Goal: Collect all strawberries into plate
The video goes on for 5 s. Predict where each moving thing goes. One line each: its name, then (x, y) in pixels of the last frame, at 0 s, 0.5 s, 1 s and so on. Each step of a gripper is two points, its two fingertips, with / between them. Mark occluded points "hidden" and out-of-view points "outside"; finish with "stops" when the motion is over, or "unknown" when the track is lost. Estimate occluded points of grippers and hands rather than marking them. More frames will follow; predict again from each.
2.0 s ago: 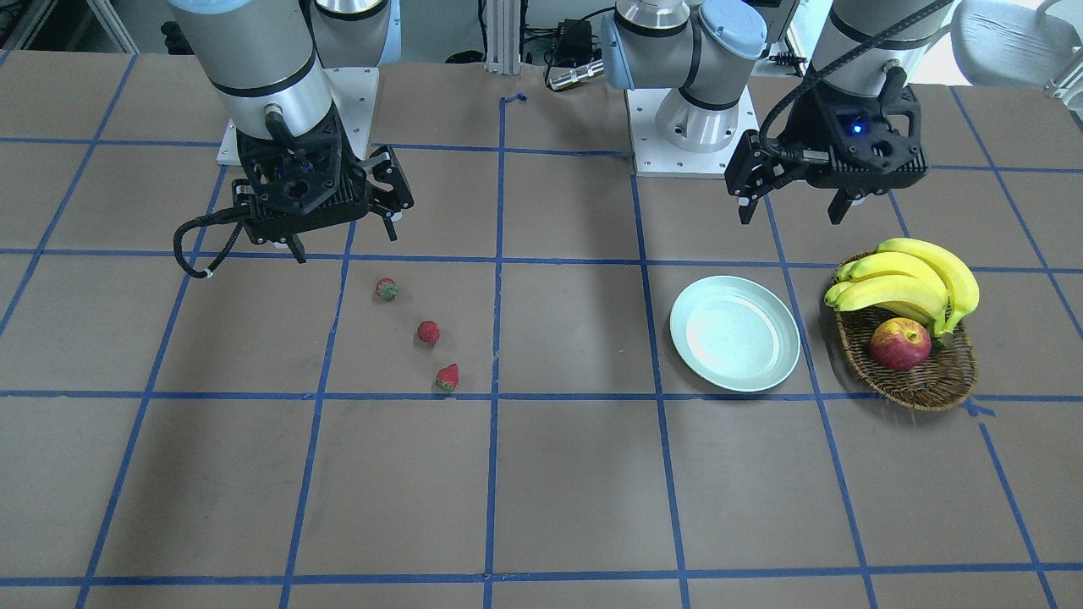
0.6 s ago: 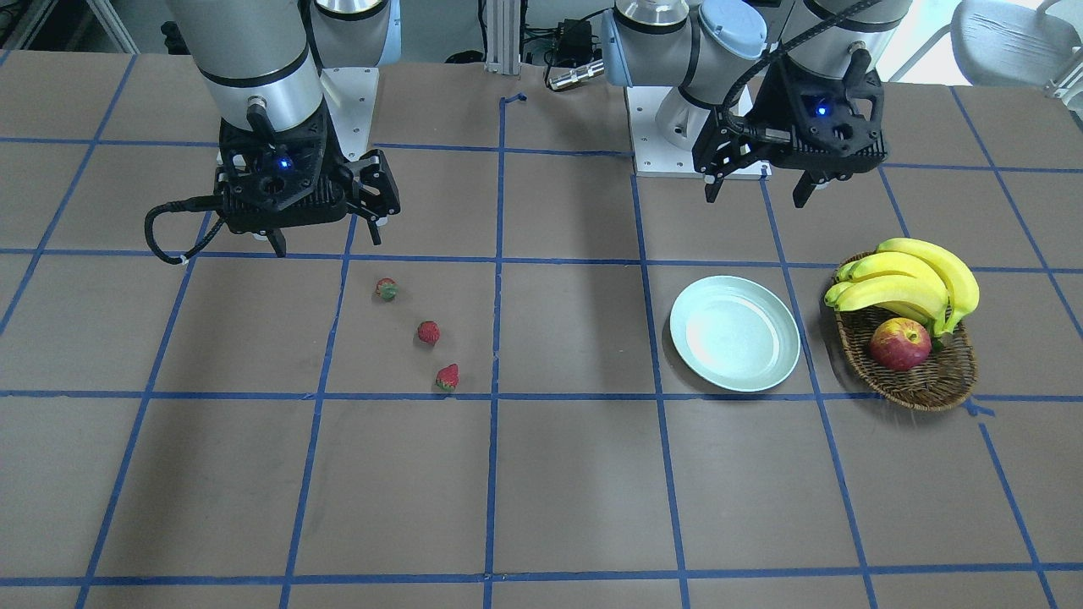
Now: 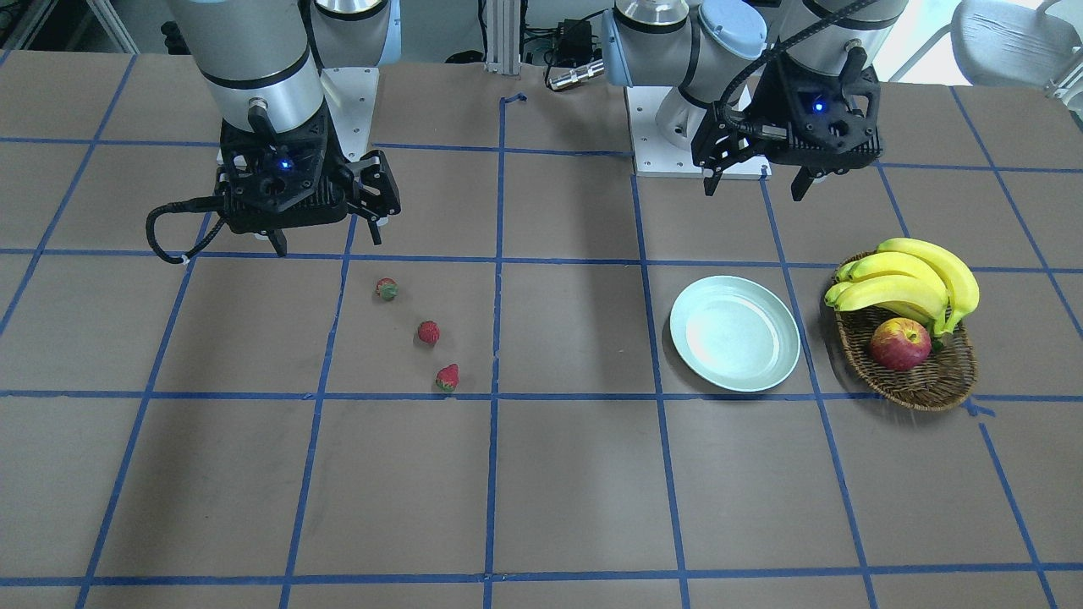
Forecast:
red strawberry: (447, 377) (447, 377) (447, 377) (447, 377) (447, 377) (449, 377) (452, 376) hidden hidden hidden (540, 352)
robot's right gripper: (375, 239)/(289, 249) (395, 251)/(312, 261) (438, 305)/(364, 311) (464, 363)/(399, 367) (476, 378)/(420, 382) (469, 375)/(431, 378) (483, 369)/(462, 371) (547, 347)/(528, 352) (558, 342)/(512, 353) (498, 335)/(437, 342) (459, 330)/(402, 335)

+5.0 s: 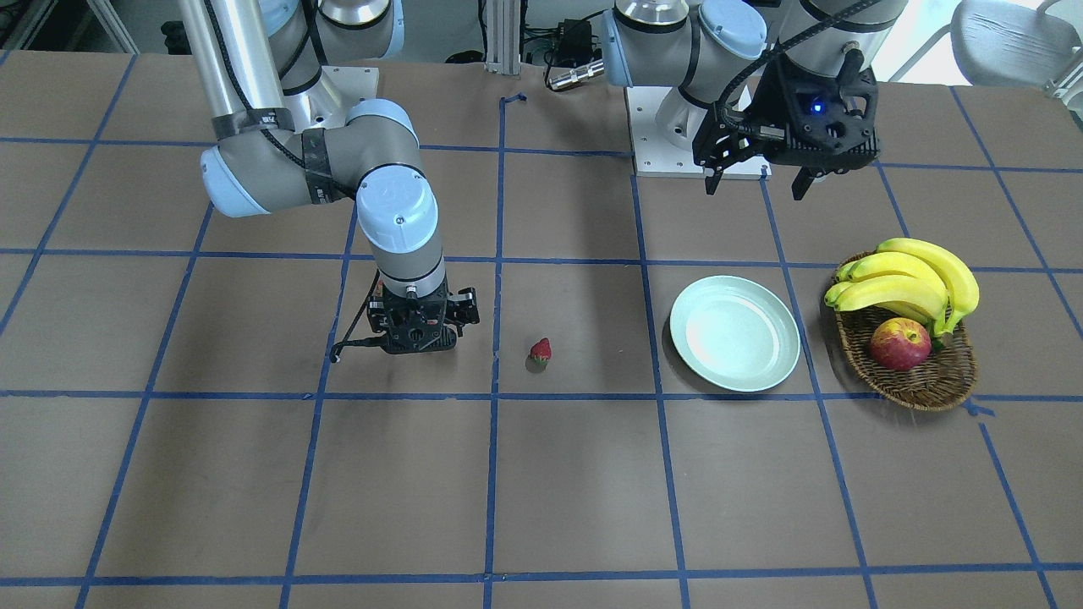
robot's right gripper: (459, 330)/(402, 335) (444, 332)/(418, 334) (489, 326)/(469, 330) (551, 308)/(532, 313) (579, 323)/(561, 329) (587, 311)/(538, 325) (515, 294)/(455, 304) (443, 294)/(383, 297) (426, 290)/(371, 291) (415, 288)/(370, 288) (402, 290)/(382, 290)

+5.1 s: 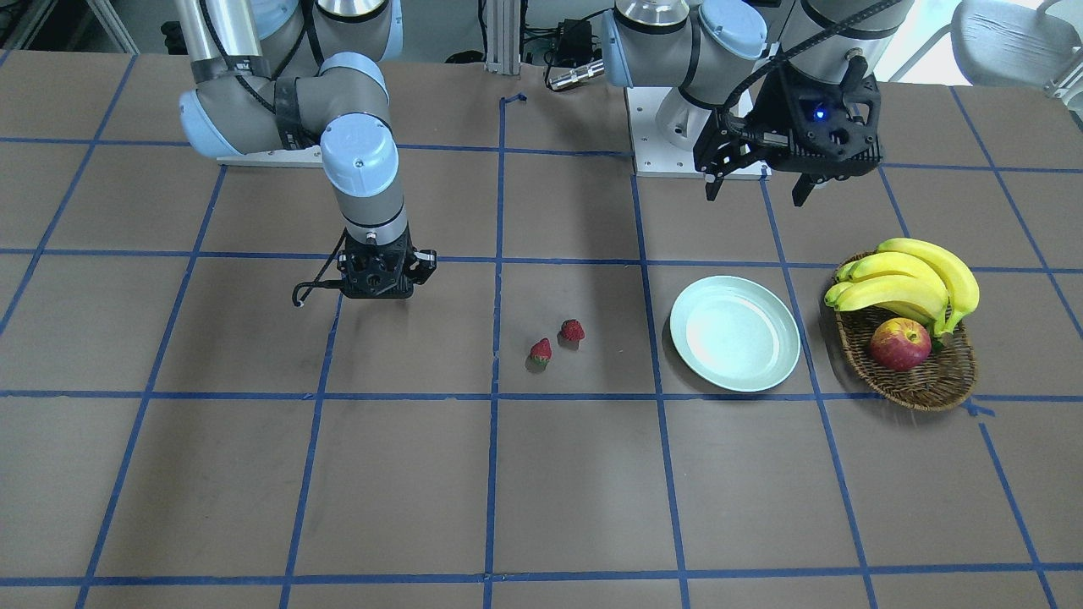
robot's right gripper: (408, 290)/(388, 291) (487, 297)/(467, 299) (550, 308)/(531, 312) (557, 305)/(524, 313) (519, 283)/(457, 295) (440, 259)/(361, 267) (387, 241)/(296, 249) (332, 233)/(235, 240) stops

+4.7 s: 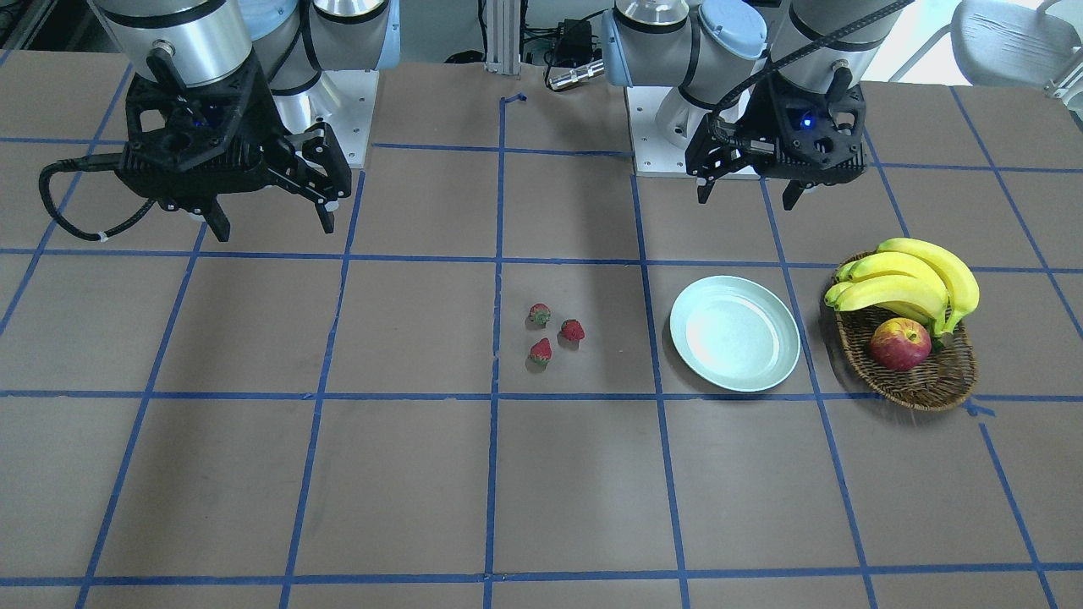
red strawberry: (572, 332) (572, 332) (572, 332) (572, 332) (572, 332) (572, 332) (572, 332) (572, 332) (572, 332) (572, 332) (604, 335)
robot's left gripper: (781, 204)/(704, 200) (781, 206)/(704, 201) (781, 207)/(703, 203) (779, 212)/(702, 208) (778, 224)/(703, 221) (733, 257)/(664, 253) (648, 282)/(587, 284) (613, 293)/(559, 301) (596, 311)/(555, 321) (592, 320)/(554, 330) (581, 327)/(563, 332)

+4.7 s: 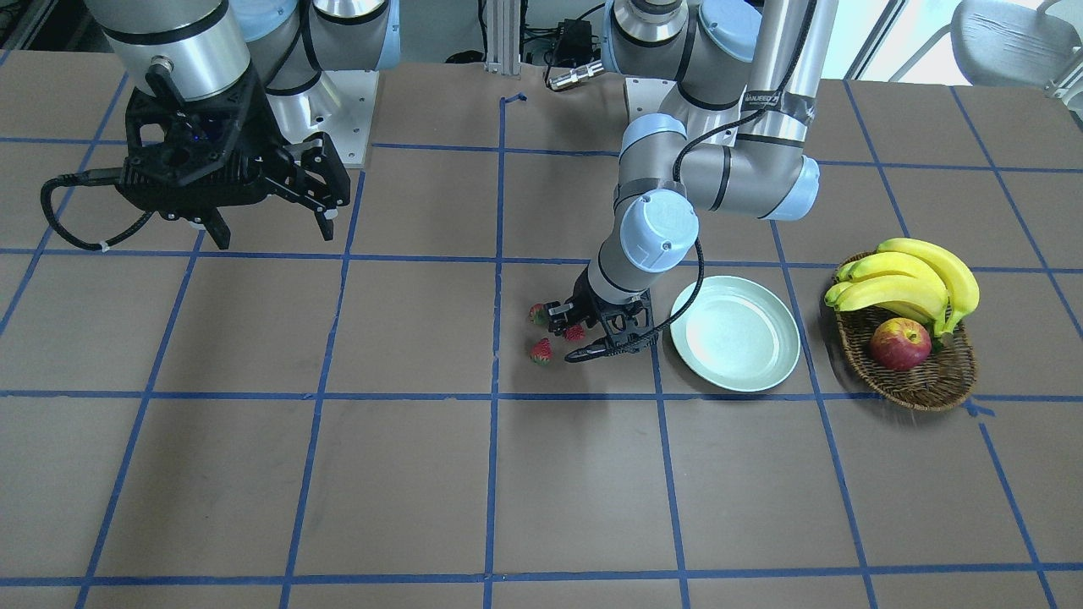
red strawberry: (540, 352) (540, 352) (540, 352) (540, 352) (540, 352) (540, 352) (540, 352) (540, 352) (540, 352) (540, 352) (578, 350)
red strawberry: (572, 332) (628, 338) (684, 345) (735, 350) (750, 350) (757, 354) (754, 364) stops
robot's left gripper: (589, 323)/(556, 331) (584, 332)/(567, 337) (652, 342)/(632, 348) (746, 341)/(727, 348) (769, 321)/(750, 329) (788, 319)/(738, 339) (716, 346)/(659, 361) (617, 350)/(562, 357) (573, 354)/(519, 356) (554, 352)/(519, 353) (548, 355)/(529, 355)

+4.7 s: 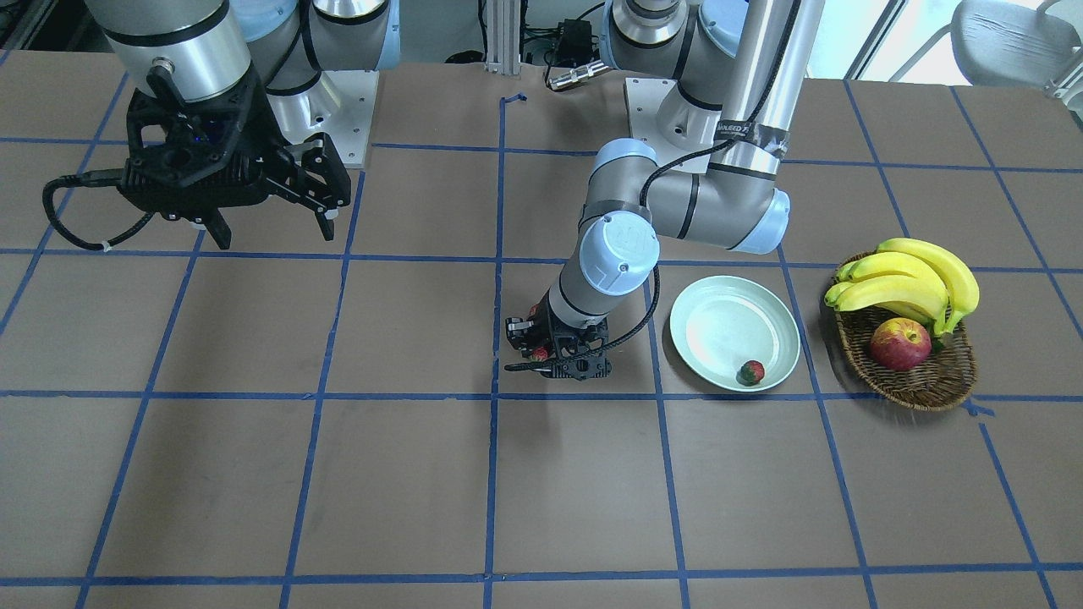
red strawberry: (540, 352) (607, 348) (675, 344) (733, 337) (735, 314) (736, 301) stops
strawberry with green leafy cap: hidden hidden hidden (538, 315) (538, 315) (538, 315) (538, 315) (538, 315) (538, 315) (571, 325) (626, 342)
robot's left gripper: (545, 353)/(527, 353) (564, 361)/(545, 362) (674, 356)/(654, 360) (745, 329)/(726, 333) (769, 320)/(735, 327) (762, 322)/(709, 335) (659, 321)/(604, 334) (583, 311)/(530, 320) (561, 309)/(516, 315) (557, 319)/(539, 322) (660, 339)/(643, 345)

